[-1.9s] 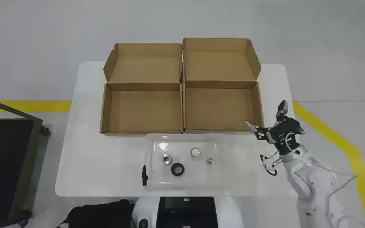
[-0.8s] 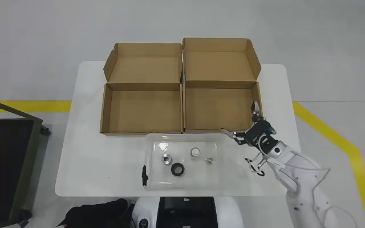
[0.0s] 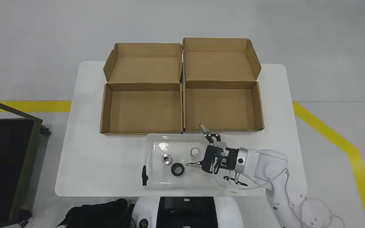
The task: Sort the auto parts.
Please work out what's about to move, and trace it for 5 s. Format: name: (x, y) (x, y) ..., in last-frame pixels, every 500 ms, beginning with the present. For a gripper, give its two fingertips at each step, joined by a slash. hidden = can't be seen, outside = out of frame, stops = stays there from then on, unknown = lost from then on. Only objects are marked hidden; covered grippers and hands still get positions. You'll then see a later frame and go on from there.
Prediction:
white spray bottle: (196, 153) (196, 153) (196, 153) (195, 154) (192, 152) (192, 140) (197, 127) (200, 120) (193, 117) (190, 114) (193, 111)
robot's right gripper: (187, 166)/(198, 125) (190, 177)/(195, 137) (192, 170)/(196, 140) (191, 160)/(193, 147) (190, 158)/(192, 146) (188, 145)/(191, 131) (195, 134)/(199, 119) (203, 125)/(206, 110) (191, 122)/(193, 107) (184, 119)/(188, 106) (190, 116)/(195, 105)

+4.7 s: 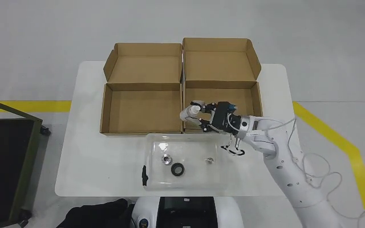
white spray bottle: (190, 112) (195, 110) (200, 108) stops
small vial with silver cap: (210, 161) (210, 161) (210, 161) (210, 161) (210, 161) (210, 161) (210, 161) (210, 161) (210, 161) (210, 161) (201, 156)
robot's right gripper: (186, 117)/(190, 105) (194, 113)/(199, 103) (196, 109)/(201, 100) (196, 111)/(201, 102) (196, 124)/(214, 92) (201, 163)/(211, 122) (205, 179)/(209, 139) (208, 176)/(209, 144) (208, 169)/(208, 151) (206, 163)/(206, 157) (198, 163)/(198, 157)

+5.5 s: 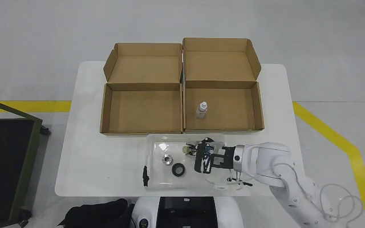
small vial with silver cap: (190, 150) (188, 135) (192, 126) (194, 120) (197, 115) (212, 111) (221, 109) (223, 109) hidden hidden (220, 109)
robot's right gripper: (186, 152)/(187, 145) (186, 137)/(188, 129) (192, 125)/(194, 117) (192, 122)/(194, 113) (195, 117)/(197, 109) (207, 110)/(210, 104) (218, 108)/(221, 103) (218, 109)/(220, 105) (215, 111)/(218, 106) (210, 120)/(224, 91) (195, 153)/(206, 115)

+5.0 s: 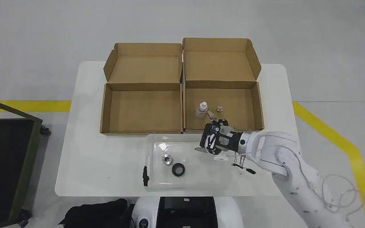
black hollow cylinder: (179, 169) (179, 169) (179, 169) (178, 169) (175, 167) (173, 166) (174, 162) (175, 156) (171, 147) (168, 131) (170, 113)
robot's right gripper: (196, 151)/(208, 113) (188, 170)/(193, 131) (183, 180)/(184, 140) (182, 182)/(182, 144) (177, 182)/(177, 147) (172, 174)/(172, 158) (173, 169)/(173, 153) (173, 166)/(174, 147) (167, 156)/(169, 136) (160, 145)/(164, 121) (163, 124)/(171, 97)

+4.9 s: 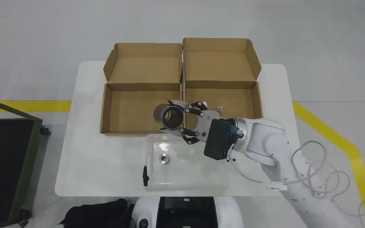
black hollow cylinder: (169, 116) (176, 104) (175, 107) (165, 104) (162, 105) (163, 109) (163, 113) (163, 114) (165, 116) hidden (169, 119)
robot's right gripper: (162, 128)/(169, 102) (167, 117)/(178, 88) (167, 120)/(178, 91) (158, 114)/(165, 92) (155, 114)/(161, 97) (158, 117)/(165, 102) (158, 121)/(164, 107) (159, 121)/(165, 108) (159, 126)/(168, 103) (151, 131)/(160, 96) (151, 158)/(156, 115)

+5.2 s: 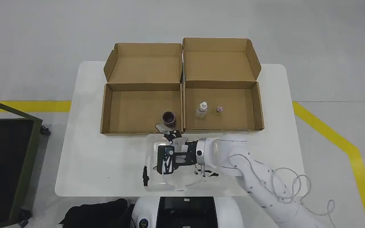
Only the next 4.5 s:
silver metal bushing: hidden hidden (164, 159) (164, 159) (161, 157) (157, 153) (156, 133) (160, 110) (170, 100) (164, 102)
robot's right gripper: (155, 170)/(157, 126) (162, 178)/(165, 137) (163, 177)/(165, 139) (162, 167)/(163, 149) (160, 163)/(160, 152) (154, 160)/(155, 147) (148, 140)/(150, 126) (155, 116)/(159, 99) (166, 106)/(172, 88) (163, 107)/(169, 90)

